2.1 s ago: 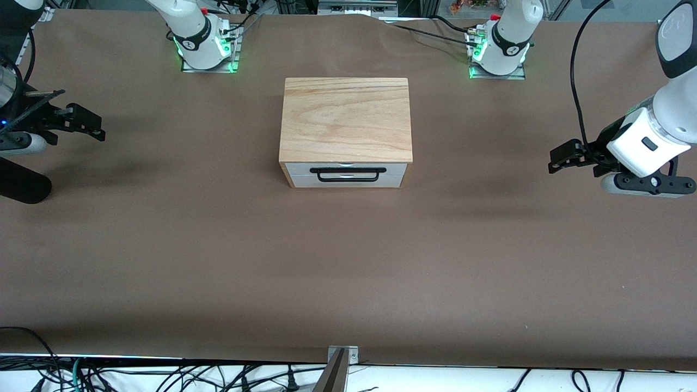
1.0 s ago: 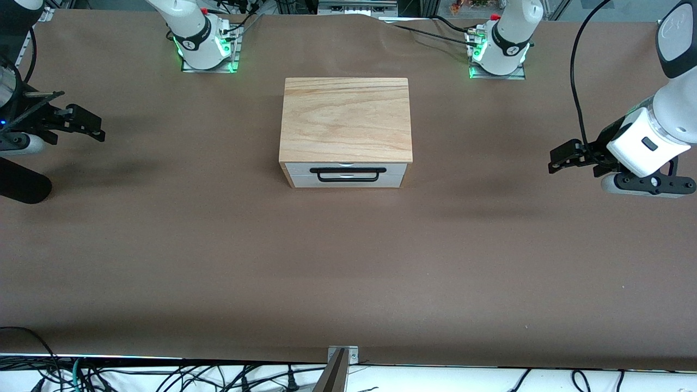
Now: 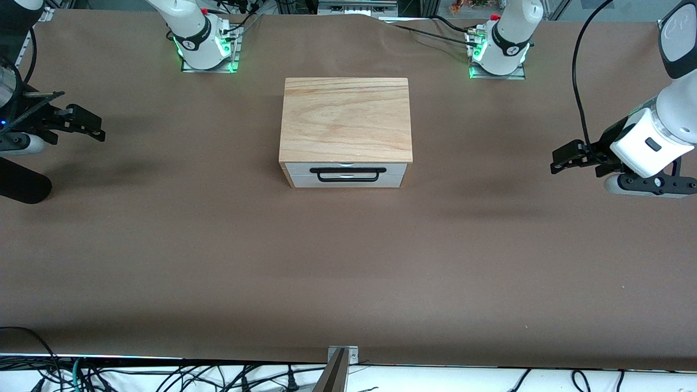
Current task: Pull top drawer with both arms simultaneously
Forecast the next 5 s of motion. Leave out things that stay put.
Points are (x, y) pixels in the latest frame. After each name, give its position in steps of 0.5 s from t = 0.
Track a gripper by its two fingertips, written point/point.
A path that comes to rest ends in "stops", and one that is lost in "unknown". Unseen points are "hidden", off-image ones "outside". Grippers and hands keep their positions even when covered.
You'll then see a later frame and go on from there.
wooden drawer with white front and black handle: (346, 135) (346, 135) (346, 135) (346, 135) (346, 135) (346, 135) (346, 135) (346, 135) (346, 135) (346, 142) (346, 153)
robot's left gripper: (553, 169)/(594, 172) (546, 170)/(587, 173) (482, 180)/(511, 184) (416, 194)/(435, 204) (403, 198)/(412, 213) (380, 183)/(386, 197) (373, 175)/(377, 188) (367, 175)/(369, 180) (367, 176)/(369, 179) (368, 176)/(369, 180) (368, 189)/(369, 192)
robot's right gripper: (58, 140)/(101, 137) (74, 138)/(114, 135) (120, 142)/(152, 136) (207, 162)/(219, 148) (268, 179)/(274, 164) (305, 183)/(309, 170) (318, 177)/(321, 168) (321, 181)/(323, 173) (323, 179)/(324, 176) (324, 180)/(324, 177) (323, 192)/(324, 189)

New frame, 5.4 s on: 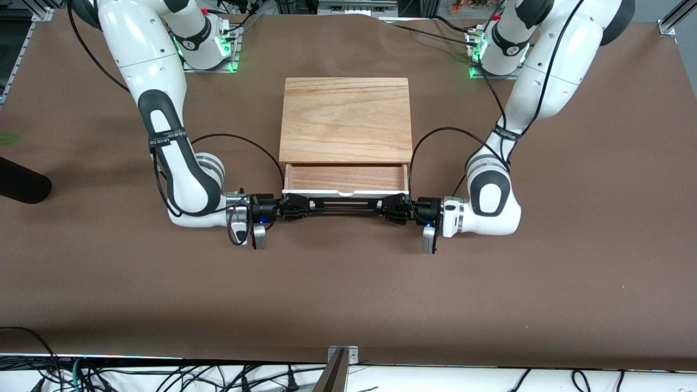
wooden drawer with white front and black handle: (346, 162) (347, 182) (347, 189) stops
robot's left gripper: (368, 206)/(369, 210) (371, 224)/(372, 227) (372, 233)/(372, 236) (383, 244)/(386, 251) (393, 248)/(400, 258) (425, 242)/(435, 256) (490, 232)/(509, 253) (566, 221)/(602, 246) (613, 195)/(658, 209) (596, 149)/(638, 156) (583, 145)/(624, 152)
robot's right gripper: (322, 208)/(323, 206) (324, 228)/(325, 226) (324, 237)/(326, 235) (320, 238)/(324, 230) (294, 239)/(304, 226) (230, 223)/(250, 204) (133, 174)/(165, 152) (78, 124)/(119, 112) (74, 134)/(115, 135) (67, 125)/(108, 125) (67, 124)/(109, 125)

